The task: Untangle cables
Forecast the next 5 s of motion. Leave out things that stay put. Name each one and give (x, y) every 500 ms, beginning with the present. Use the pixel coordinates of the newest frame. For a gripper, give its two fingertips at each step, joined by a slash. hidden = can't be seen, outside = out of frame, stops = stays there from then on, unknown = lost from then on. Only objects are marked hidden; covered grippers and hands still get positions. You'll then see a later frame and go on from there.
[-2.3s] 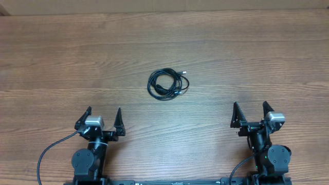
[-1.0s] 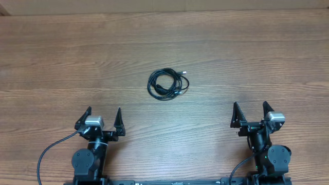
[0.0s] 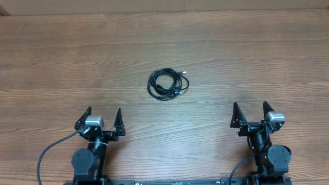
robot's left gripper: (92, 108)/(119, 109) (92, 108)/(119, 109) (93, 113)/(119, 112) (93, 104)/(120, 102) (93, 92)/(120, 88) (120, 64)/(143, 67) (139, 75)/(159, 82) (142, 81)/(160, 87) (147, 81)/(162, 87) (153, 85)/(153, 85) (166, 66)/(166, 66)
robot's right gripper: (236, 103)/(263, 102) (236, 104)/(262, 103) (238, 105)/(265, 106) (238, 97)/(265, 100) (230, 86)/(255, 89) (227, 86)/(253, 89) (227, 87)/(252, 90) (227, 87)/(252, 90) (227, 88)/(252, 90) (227, 88)/(252, 90) (216, 82)/(238, 83)

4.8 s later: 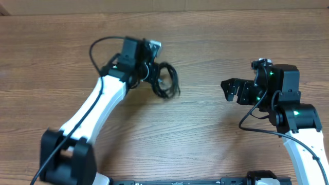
black cable with slim plugs: (166, 81) (177, 87) (186, 96) (182, 94) (179, 95) (177, 97) (175, 97) (165, 92) (165, 79) (181, 72) (184, 77)
black cable with dark metal plug: (165, 81) (176, 84) (185, 89) (180, 88) (175, 89) (173, 91) (169, 93) (160, 87) (162, 71) (178, 62) (178, 66)
black cable with silver plug: (165, 80) (176, 84) (185, 92) (180, 91) (176, 92) (175, 94) (172, 95) (162, 90) (162, 75) (176, 68) (176, 73)
robot's left gripper: (158, 70)/(158, 70) (180, 63)/(180, 63) (186, 56)/(186, 56) (175, 53)/(175, 53) (170, 55)/(170, 55) (165, 62)/(165, 62) (159, 66)/(159, 66) (126, 61)/(126, 61) (164, 29)/(164, 29) (176, 34)/(176, 34) (178, 33)/(178, 33)
robot's right gripper: (223, 84)/(247, 86) (201, 85)/(219, 85) (196, 88)/(212, 88) (188, 100)/(208, 100) (189, 96)/(206, 95) (191, 94)/(202, 93) (196, 93)/(197, 93) (219, 80)/(225, 81) (178, 90)/(196, 86) (176, 77)/(197, 72) (183, 74)/(202, 73)

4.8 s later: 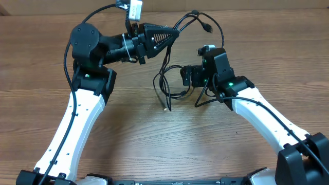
black cable with slim plugs: (180, 77) (189, 78) (207, 70) (217, 69) (205, 68) (188, 95) (185, 100) (185, 100) (187, 99) (203, 78) (224, 68)
black cable with dark metal plug: (175, 67) (181, 66) (172, 68) (167, 81) (168, 90) (171, 98) (172, 100) (172, 100) (172, 100) (174, 96) (186, 93)
black cable with silver plug: (173, 73) (179, 73) (177, 68) (170, 79) (170, 86) (179, 89) (181, 90) (181, 90) (181, 90) (190, 82) (205, 79)
robot's left gripper: (177, 33)/(177, 33) (177, 35)/(177, 35) (118, 45)/(118, 45) (100, 48)/(100, 48) (133, 62)/(135, 62) (142, 71)/(151, 72) (142, 85)/(152, 86) (134, 86)/(145, 87) stops
robot's right gripper: (183, 72)/(206, 71) (203, 82)/(203, 82) (254, 89)/(254, 89) (257, 80)/(257, 80) (202, 81)/(204, 81) (207, 85)/(222, 85) (208, 91)/(231, 91) (206, 84)/(225, 82) (214, 89)/(215, 89) (245, 46)/(245, 46) (308, 5)/(308, 5)

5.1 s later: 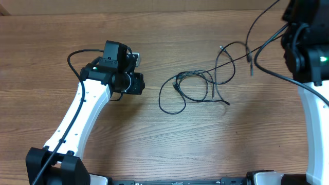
black cable with slim plugs: (229, 67) (238, 78) (240, 81) (240, 81) (240, 81) (240, 81) (234, 81) (213, 80) stops
black cable with dark metal plug: (189, 92) (197, 94) (198, 94) (198, 94) (198, 94) (200, 94) (187, 95) (162, 83) (161, 86) (153, 89) (153, 88)
black cable with silver plug: (209, 79) (210, 78) (210, 78) (210, 78) (210, 78) (210, 78) (188, 77) (148, 62) (143, 72) (133, 74) (131, 76)
robot's left gripper: (134, 85)/(144, 86) (134, 83)/(144, 84) (139, 78)/(153, 79) (165, 72)/(181, 76) (175, 81)/(189, 86) (183, 87)/(184, 87) (154, 81)/(154, 81) (138, 58)/(139, 58) (124, 66)/(125, 66) (108, 71)/(108, 71) (110, 72)/(111, 72)
robot's right gripper: outside (248, 9)/(248, 9) (247, 39)/(265, 39) (267, 46)/(296, 58) (276, 51)/(304, 66) (275, 52)/(302, 67) (275, 52)/(302, 67) (247, 54)/(274, 63) (204, 67)/(227, 68) (186, 66)/(209, 65) (185, 68)/(204, 71)

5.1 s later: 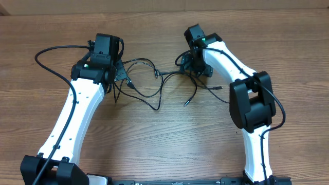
black cable with slim plugs: (213, 80) (215, 81) (223, 81) (229, 81) (228, 81) (228, 81) (235, 83) (242, 86) (245, 87) (243, 85) (245, 81)
black cable with dark metal plug: (153, 87) (155, 87) (161, 85) (166, 83) stops
robot's right gripper: (186, 70)/(203, 74) (199, 77)/(199, 77) (242, 71)/(242, 71) (320, 64)/(320, 64) (257, 56)/(272, 65) (226, 67)/(240, 75) (230, 76)/(230, 76) (303, 59)/(303, 59) outside (290, 54)/(308, 66) (228, 80)/(245, 85)

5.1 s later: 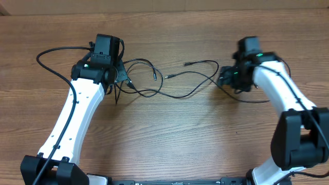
black cable with dark metal plug: (166, 82) (158, 78) (150, 75) (150, 75) (150, 75) (150, 75) (147, 75) (143, 75) stops
robot's right gripper: (218, 82)/(235, 86) (179, 76)/(195, 77) (165, 82)/(182, 82) (172, 54)/(193, 56) (169, 61)/(192, 67) (176, 61)/(195, 73) (175, 65)/(191, 80) (167, 74)/(181, 85) (170, 79)/(180, 86) (164, 68)/(176, 78) (169, 72)/(178, 78)

